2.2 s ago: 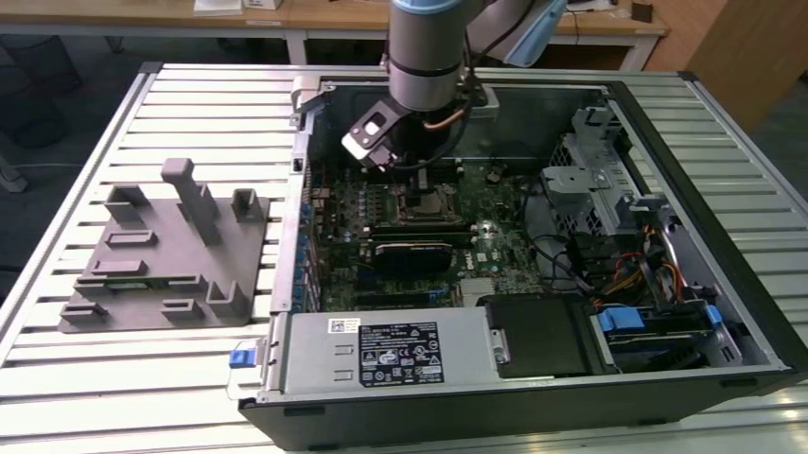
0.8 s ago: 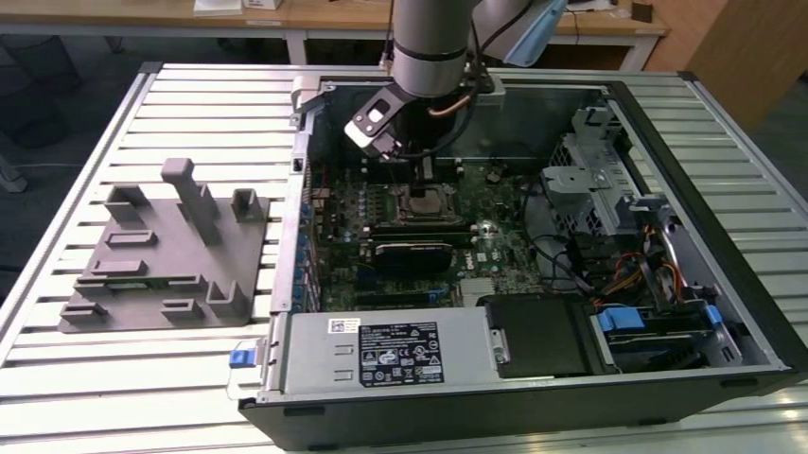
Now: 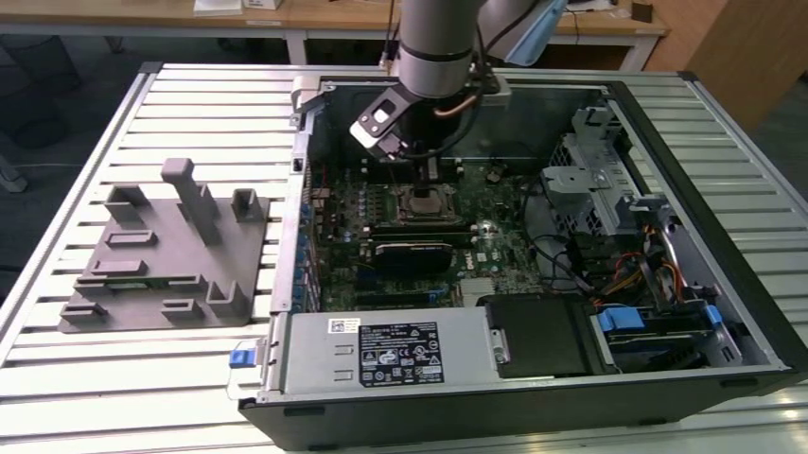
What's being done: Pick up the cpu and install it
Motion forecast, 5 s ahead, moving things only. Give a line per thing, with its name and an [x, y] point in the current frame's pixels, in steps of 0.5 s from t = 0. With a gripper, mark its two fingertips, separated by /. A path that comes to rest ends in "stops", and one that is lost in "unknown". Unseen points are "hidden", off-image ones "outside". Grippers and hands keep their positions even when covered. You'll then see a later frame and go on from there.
gripper: [421, 209]/[421, 208] [423, 209]/[423, 208] [425, 209]/[425, 208] [426, 209]/[426, 208] [426, 207]/[426, 207] [427, 201]/[427, 200] [428, 194]/[428, 194] [429, 187]/[429, 187] stops

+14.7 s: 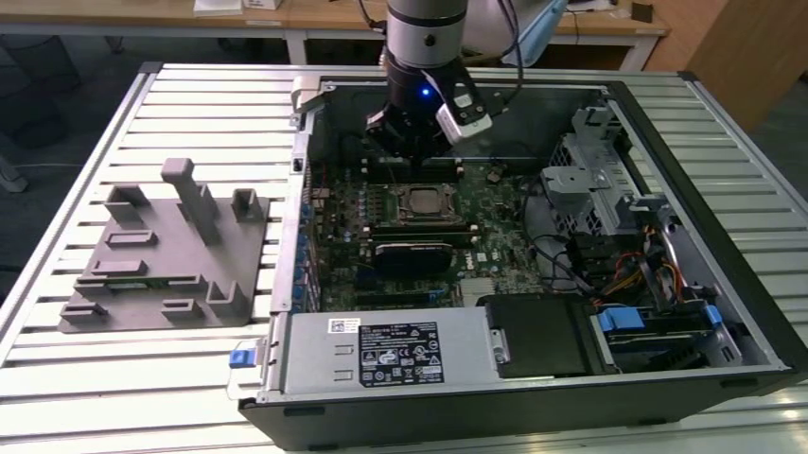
gripper: [414, 189]/[414, 190] [411, 190]/[411, 190] [410, 189]/[409, 190] [401, 190]/[401, 190] [396, 190]/[395, 190] [390, 190]/[390, 190] [384, 189]/[383, 189] [380, 183]/[380, 183] [378, 180]/[377, 180] [377, 177]/[377, 177] [377, 174]/[376, 174]

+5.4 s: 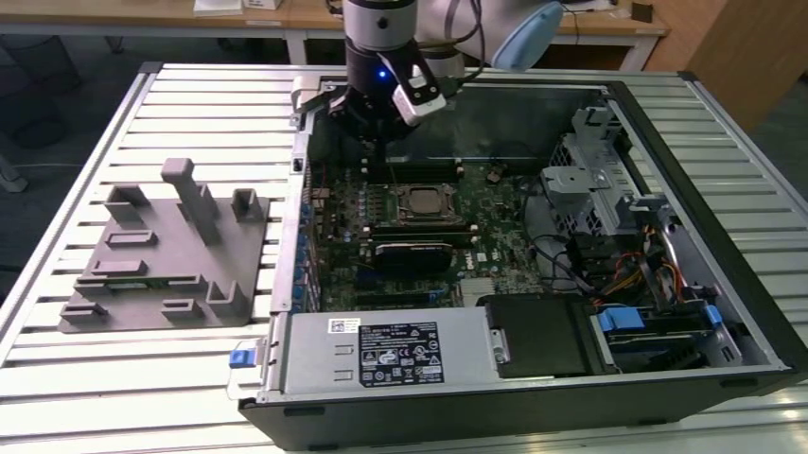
metal CPU socket lever: [391, 172] [393, 171] [395, 170] [401, 172] [407, 174] [413, 175] stops
gripper: [379, 174]/[379, 174] [385, 173]/[385, 173] [385, 173]/[385, 173] [387, 173]/[386, 173] [390, 173]/[390, 173] [395, 173]/[395, 173] [400, 173]/[400, 173] [405, 173]/[405, 173] [406, 171]/[406, 171] [407, 173]/[406, 173] [415, 176]/[415, 176]

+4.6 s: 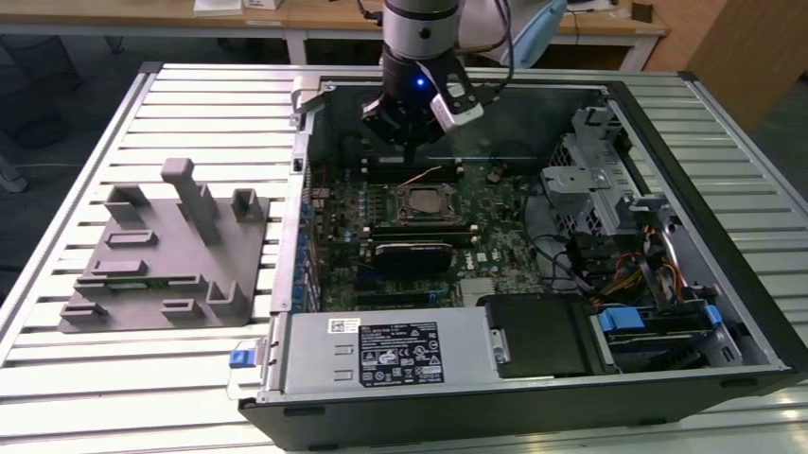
gripper: [407, 175]/[407, 175] [417, 176]/[417, 176] [420, 179]/[419, 179] [423, 180]/[422, 180] stops

